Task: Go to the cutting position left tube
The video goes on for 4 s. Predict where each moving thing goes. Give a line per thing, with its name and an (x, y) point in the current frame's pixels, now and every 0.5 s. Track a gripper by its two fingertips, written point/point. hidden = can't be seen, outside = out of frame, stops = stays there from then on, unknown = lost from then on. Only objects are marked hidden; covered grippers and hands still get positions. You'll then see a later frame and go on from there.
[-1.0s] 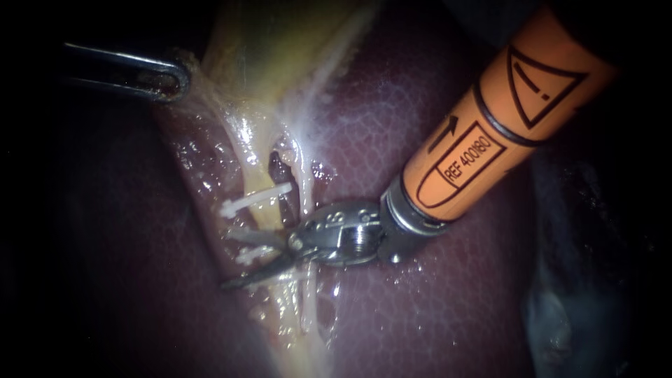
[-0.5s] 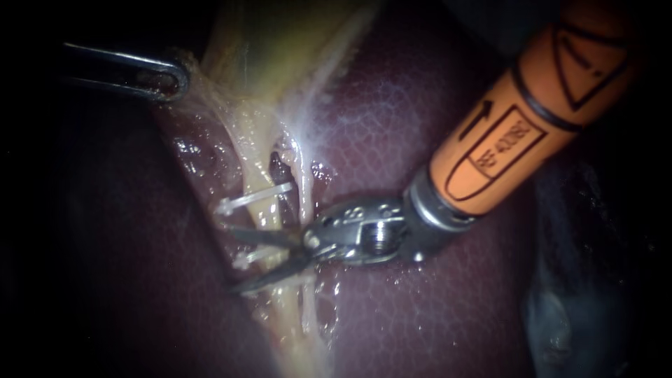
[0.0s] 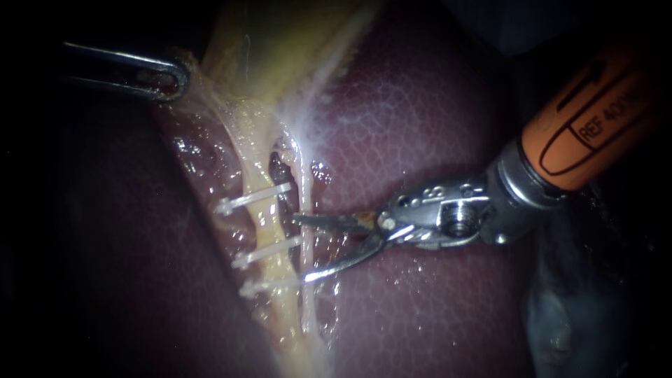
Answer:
yellowish duct tube: (270, 229) (270, 229) (268, 229) (264, 229) (248, 231) stops
white surgical clip: (254, 198) (254, 198) (253, 199) (250, 199) (238, 202) stops
white surgical clip: (266, 252) (266, 252) (264, 252) (262, 253) (247, 261) stops
white surgical clip: (276, 285) (276, 285) (274, 285) (271, 286) (260, 287) stops
right gripper: (293, 217)/(301, 279) (291, 214)/(295, 263) (278, 218)/(280, 259) (257, 228)/(259, 264) (224, 231)/(227, 262) (208, 230)/(217, 260) (200, 231)/(213, 264) (192, 232)/(210, 269) (186, 233)/(207, 273)

